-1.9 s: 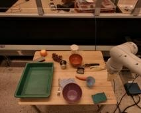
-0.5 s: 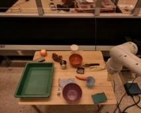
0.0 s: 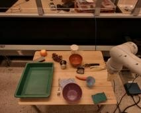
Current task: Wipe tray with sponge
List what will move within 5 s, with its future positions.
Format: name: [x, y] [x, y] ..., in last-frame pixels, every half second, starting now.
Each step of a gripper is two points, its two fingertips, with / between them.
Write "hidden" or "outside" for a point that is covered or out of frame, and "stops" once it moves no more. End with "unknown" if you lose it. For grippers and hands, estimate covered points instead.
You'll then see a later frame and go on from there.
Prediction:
green sponge: [99, 98] [99, 98] [99, 98] [99, 98] [99, 98] [99, 98] [99, 98] [99, 98] [99, 99] [99, 97] [100, 88]
robot's right gripper: [108, 80]/[105, 67] [108, 80]/[105, 67] [108, 87]/[104, 73] [106, 95]/[102, 82] [105, 105]/[99, 88] [105, 107]/[97, 90] [105, 108]/[96, 91] [104, 107]/[96, 91] [103, 105]/[97, 94] [100, 99]/[99, 97] [103, 88]/[103, 87]

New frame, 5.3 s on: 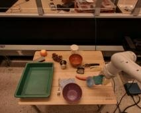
green sponge: [99, 80] [87, 79] [75, 78] [63, 77] [62, 76] [53, 72] [37, 70] [29, 74] [31, 78] [32, 81] [34, 86]
robot's right gripper: [100, 78]/[100, 77] [87, 76]/[86, 75] [70, 75]/[70, 74] [65, 75]/[64, 74] [65, 75]/[64, 74] [55, 70]/[54, 69] [39, 67]/[38, 67] [30, 72]/[30, 71] [33, 76]/[33, 75] [33, 77]/[33, 76] [34, 84]/[33, 83]

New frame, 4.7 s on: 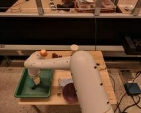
green sponge: [32, 83] [35, 87] [40, 82] [37, 76] [33, 77] [30, 81] [30, 84] [30, 84] [31, 85] [32, 86] [33, 87]
robot's right gripper: [33, 80]/[33, 79] [35, 84]/[35, 83] [41, 80]/[40, 79] [41, 72]/[41, 71] [33, 73]/[32, 72] [30, 82]/[30, 81] [31, 82]/[31, 82] [31, 82]/[31, 82] [32, 81]/[31, 81] [31, 80]/[30, 80] [33, 84]/[32, 83]

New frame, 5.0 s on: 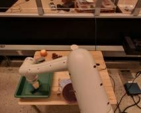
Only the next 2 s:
green sponge: [33, 87] [37, 81] [41, 74] [31, 74] [26, 78]
green plastic tray: [36, 80] [36, 80] [36, 80] [36, 80] [32, 81]
robot's right gripper: [33, 84]/[32, 83] [38, 80]/[37, 79] [41, 72]/[40, 71] [32, 71]/[32, 71] [27, 75]/[26, 75]

